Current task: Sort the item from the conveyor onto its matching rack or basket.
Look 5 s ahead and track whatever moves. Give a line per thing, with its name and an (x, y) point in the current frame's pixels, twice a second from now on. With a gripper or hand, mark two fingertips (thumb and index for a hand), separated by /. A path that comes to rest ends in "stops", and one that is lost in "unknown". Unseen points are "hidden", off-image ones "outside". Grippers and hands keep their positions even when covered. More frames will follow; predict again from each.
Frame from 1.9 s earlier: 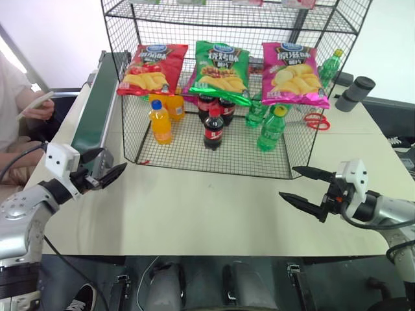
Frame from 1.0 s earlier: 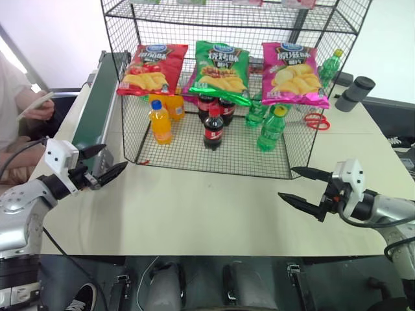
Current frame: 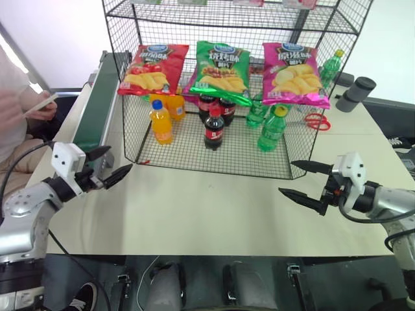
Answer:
green chip bag: (221, 73) (221, 73) (226, 76) (81, 45) (71, 43) (111, 63) (110, 69) (107, 71) (104, 78) (101, 88) (98, 98)
left gripper: (111, 146)/(133, 164) (111, 144)/(132, 162) (113, 138)/(135, 156) (121, 141)/(141, 159) (126, 141)/(146, 159) (127, 142)/(147, 160) (129, 146)/(148, 163) (122, 149)/(143, 165) (111, 151)/(134, 168) (84, 161)/(111, 180) (57, 178)/(85, 201)
right gripper: (290, 163)/(278, 189) (288, 165)/(274, 190) (287, 163)/(274, 189) (285, 159)/(272, 185) (281, 159)/(268, 185) (280, 154)/(267, 181) (279, 155)/(267, 182) (275, 155)/(264, 182) (265, 155)/(255, 182) (241, 156)/(233, 183) (221, 157)/(216, 185)
hand on the left: (19, 104)/(27, 111) (182, 57)/(192, 52) (204, 66)/(215, 59) (23, 29)/(25, 16) (60, 29)/(67, 23) (118, 64)/(124, 57) (124, 74)/(131, 72) (105, 72)/(112, 69) (32, 106)/(43, 112) (36, 157)/(41, 164) (30, 168)/(35, 173)
hand on the right: (47, 94)/(56, 104) (47, 111)/(57, 115) outside (49, 105)/(58, 115) (42, 107)/(52, 116) (44, 107)/(52, 116) (43, 111)/(52, 117) (45, 109)/(53, 116) (45, 103)/(54, 112) (39, 99)/(48, 109) (41, 98)/(50, 109)

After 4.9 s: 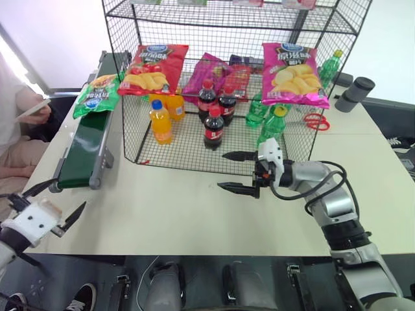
green chip bag: (99, 95) (94, 107) (89, 118) (86, 132) (82, 146) (78, 159) (78, 163) (84, 164) (110, 166) (148, 169) (185, 172)
left gripper: (58, 179)/(86, 201) (54, 173)/(79, 197) (51, 167)/(72, 192) (49, 167)/(71, 192) (50, 167)/(71, 192) (53, 167)/(72, 191) (65, 170)/(73, 185) (81, 174)/(84, 176) (107, 176)/(110, 174) (138, 178)/(142, 177) (170, 179)/(174, 180)
right gripper: (222, 155)/(217, 184) (216, 161)/(212, 191) (209, 167)/(207, 198) (209, 163)/(205, 194) (208, 159)/(204, 190) (207, 155)/(202, 187) (207, 155)/(202, 187) (210, 153)/(206, 185) (217, 160)/(213, 188) (224, 173)/(221, 197) (231, 187)/(230, 206)
hand on the left: (31, 167)/(36, 173) (28, 170)/(33, 175) (25, 172)/(30, 178) (25, 173)/(30, 178) (25, 173)/(30, 178) (25, 174)/(30, 179) (22, 174)/(27, 180) (19, 175)/(24, 181) (20, 175)/(25, 181) (22, 175)/(27, 180) (24, 174)/(29, 178)

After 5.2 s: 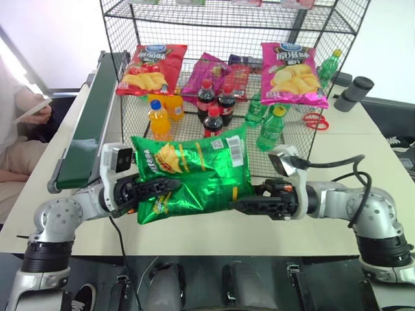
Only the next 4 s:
green chip bag: (193, 175) (198, 167) (213, 137) (217, 82) (233, 61) (229, 63) (229, 63) (223, 63) (218, 64)
left gripper: (177, 182)/(182, 183) (171, 176)/(176, 181) (154, 161)/(162, 174) (149, 143)/(167, 158) (146, 135)/(169, 151) (150, 134)/(175, 150) (154, 136)/(178, 151) (155, 137)/(179, 152) (159, 137)/(183, 153)
right gripper: (231, 191)/(229, 205) (229, 187)/(227, 190) (240, 150)/(239, 155) (250, 81)/(249, 86) (255, 59)/(252, 65) (248, 62)/(244, 67) (246, 63)/(242, 68) (250, 55)/(231, 72) (244, 63)/(223, 87)

